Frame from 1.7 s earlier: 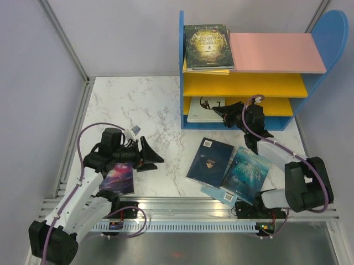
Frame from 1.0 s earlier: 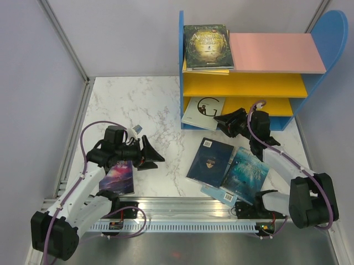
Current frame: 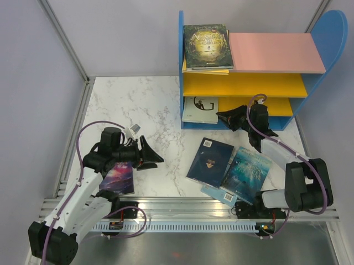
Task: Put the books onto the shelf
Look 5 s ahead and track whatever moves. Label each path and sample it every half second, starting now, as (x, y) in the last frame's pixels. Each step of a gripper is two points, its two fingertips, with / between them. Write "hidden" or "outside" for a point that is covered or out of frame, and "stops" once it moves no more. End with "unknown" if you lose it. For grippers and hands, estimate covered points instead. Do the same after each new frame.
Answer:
navy book with gold emblem: (210, 162) (210, 162) (210, 162) (210, 162) (210, 162) (210, 162) (210, 162) (210, 162) (204, 161) (195, 162) (192, 161)
robot's left gripper: (157, 165)/(163, 160) (157, 166)/(163, 161) (157, 166)/(163, 161) (157, 167)/(163, 161) (157, 167)/(163, 161) (157, 166)/(163, 161) (158, 166)/(165, 160) (171, 172)/(179, 167) (180, 167)/(188, 162) (184, 173)/(191, 169) (186, 171)/(188, 170)
robot's right gripper: (217, 114)/(218, 116) (217, 108)/(219, 114) (224, 112)/(225, 115) (216, 118)/(216, 120) (212, 122)/(213, 123) (210, 118)/(211, 119) (218, 123)/(225, 131) (222, 157)/(231, 165) (210, 162)/(220, 169) (202, 164)/(208, 169) (201, 165)/(212, 174)

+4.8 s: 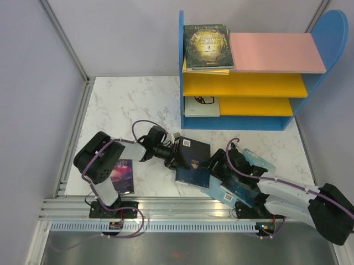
navy book with gold emblem: (194, 163) (188, 157) (185, 154) (185, 152) (197, 153) (211, 142) (213, 136) (212, 128) (214, 115) (209, 110) (204, 105)
robot's left gripper: (188, 170)/(189, 169) (183, 166)/(185, 164) (183, 163)/(183, 160) (181, 159)/(181, 157) (174, 173)/(178, 167) (170, 180)/(174, 174) (169, 181)/(174, 176) (169, 181)/(174, 176) (168, 180)/(173, 176) (166, 176)/(171, 173) (164, 173)/(169, 169)
robot's right gripper: (201, 165)/(209, 172) (204, 167)/(213, 177) (199, 164)/(206, 174) (196, 160)/(197, 161) (211, 163)/(212, 165) (222, 151)/(223, 153) (222, 147)/(223, 149) (220, 140)/(221, 142) (221, 126)/(222, 128) (208, 104)/(209, 107) (205, 100)/(210, 109)

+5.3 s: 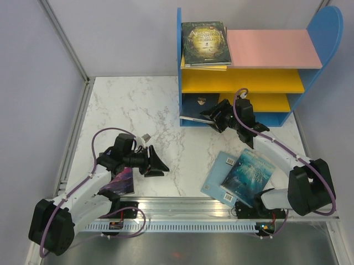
navy book with gold emblem: (200, 102) (200, 103) (199, 98) (198, 94) (198, 92) (198, 90) (198, 85) (200, 89) stops
blue, yellow and pink bookshelf: (249, 76) (249, 76) (249, 75) (247, 73) (246, 71) (246, 71) (246, 69) (248, 72) stops
robot's left gripper: (164, 173)/(169, 169) (164, 173)/(169, 170) (163, 173)/(168, 169) (162, 171)/(166, 168) (161, 170)/(165, 167) (160, 169)/(164, 165) (159, 167)/(163, 164) (157, 169)/(161, 166) (149, 161)/(156, 157) (107, 161)/(115, 151) (97, 171)/(103, 160)
robot's right gripper: (202, 113)/(207, 122) (202, 119)/(207, 126) (204, 112)/(205, 114) (203, 106)/(205, 112) (203, 104)/(206, 111) (205, 98)/(206, 105) (205, 86)/(205, 99) (208, 97)/(210, 111) (210, 110)/(215, 122) (184, 145)/(194, 152) (186, 157)/(197, 162)

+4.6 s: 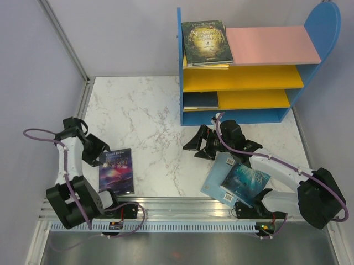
purple book: (116, 172) (116, 172) (117, 172) (117, 172) (117, 172) (124, 172) (151, 170) (169, 162) (170, 162) (169, 160) (174, 159)
robot's left gripper: (103, 163)/(111, 153) (97, 172)/(103, 161) (114, 174)/(117, 167) (142, 163)/(146, 158) (93, 162)/(93, 162) (102, 175)/(102, 175) (134, 178)/(134, 178) (141, 170)/(147, 166) (149, 180)/(159, 169) (163, 174)/(167, 167) (163, 167)/(167, 162)
robot's right gripper: (184, 148)/(195, 154) (186, 158)/(197, 163) (189, 164)/(200, 168) (188, 165)/(200, 169) (190, 166)/(201, 171) (193, 169)/(204, 173) (194, 171)/(206, 175) (182, 157)/(195, 161) (176, 154)/(186, 157) (168, 164)/(178, 168) (174, 172)/(184, 177)

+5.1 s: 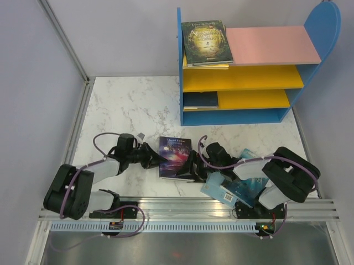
purple book: (176, 158) (185, 154) (194, 149) (202, 143) (203, 132) (204, 121) (199, 117) (199, 119) (199, 116) (199, 114) (198, 111)
robot's left gripper: (166, 161)/(166, 161) (165, 150)/(165, 149) (167, 155)/(168, 152) (162, 168)/(166, 162) (160, 172)/(163, 168) (156, 178)/(159, 174) (152, 184)/(156, 180) stops
robot's right gripper: (177, 174)/(187, 180) (182, 158)/(185, 163) (192, 155)/(193, 158) (213, 154)/(214, 156) (222, 140)/(223, 143) (208, 130)/(209, 132) (199, 127)/(205, 136) (202, 135)/(208, 143) (203, 141)/(204, 142) (198, 133)/(199, 135) (197, 130)/(198, 130)

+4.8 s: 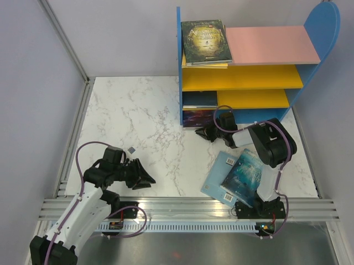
teal ocean book: (248, 178) (248, 178) (248, 178) (245, 178) (231, 182) (216, 186) (204, 190) (196, 195) (192, 197) (188, 196) (185, 190)
light blue book: (226, 179) (226, 179) (226, 179) (225, 179) (217, 181) (210, 182) (205, 184) (204, 184) (201, 186) stops
robot's left gripper: (151, 185)/(155, 181) (150, 185)/(155, 182) (150, 185)/(156, 180) (155, 181)/(160, 177) (156, 182)/(161, 178) (155, 182)/(161, 177) (164, 181)/(171, 177) (176, 187)/(183, 183) (179, 191)/(185, 186) (180, 186)/(184, 182) (181, 172)/(184, 170)
robot's right gripper: (197, 131)/(198, 132) (196, 127)/(197, 128) (201, 129)/(206, 137) (247, 143)/(254, 154) (274, 166)/(281, 178) (231, 155)/(238, 165) (222, 155)/(232, 165) (212, 183)/(222, 191) (208, 187)/(218, 195) (203, 189)/(214, 198) (203, 182)/(215, 189)

